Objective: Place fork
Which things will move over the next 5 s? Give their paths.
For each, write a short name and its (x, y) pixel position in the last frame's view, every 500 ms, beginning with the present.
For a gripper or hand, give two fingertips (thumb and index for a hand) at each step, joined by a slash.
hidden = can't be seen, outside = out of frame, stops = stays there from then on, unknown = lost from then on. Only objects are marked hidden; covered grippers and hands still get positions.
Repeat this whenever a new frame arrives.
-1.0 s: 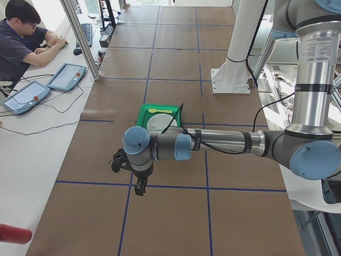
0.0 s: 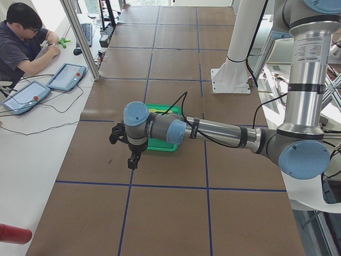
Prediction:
pale plastic fork: hidden (161, 130) (161, 130) (161, 130) (161, 130) (161, 130) (161, 130) (161, 129) (161, 128) (160, 130) (158, 138)
black robot gripper: (132, 169)/(133, 166) (146, 143)/(147, 140) (154, 132)/(155, 128) (157, 134)/(158, 129) (157, 133)/(158, 128) (157, 133)/(158, 129) (158, 134)/(158, 129) (158, 132)/(158, 128) (158, 131)/(158, 128) (157, 132)/(158, 129) (155, 140)/(155, 137)
human hand on the right: (54, 44)/(57, 45) (53, 44)/(56, 46) (52, 45)/(55, 47) (51, 45)/(54, 48) (51, 45)/(54, 48) (49, 51)/(50, 54) (47, 55)/(47, 59) stops

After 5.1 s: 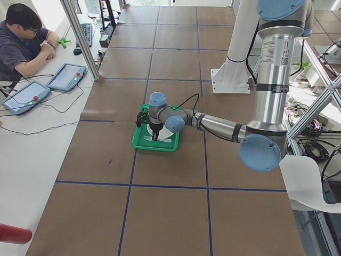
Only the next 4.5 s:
black robot gripper: (155, 141)/(155, 138) (153, 143)/(154, 140) (144, 147)/(145, 144) (130, 153)/(132, 149) (128, 167)/(130, 164) (138, 190)/(139, 186) (141, 195)/(141, 191) stops

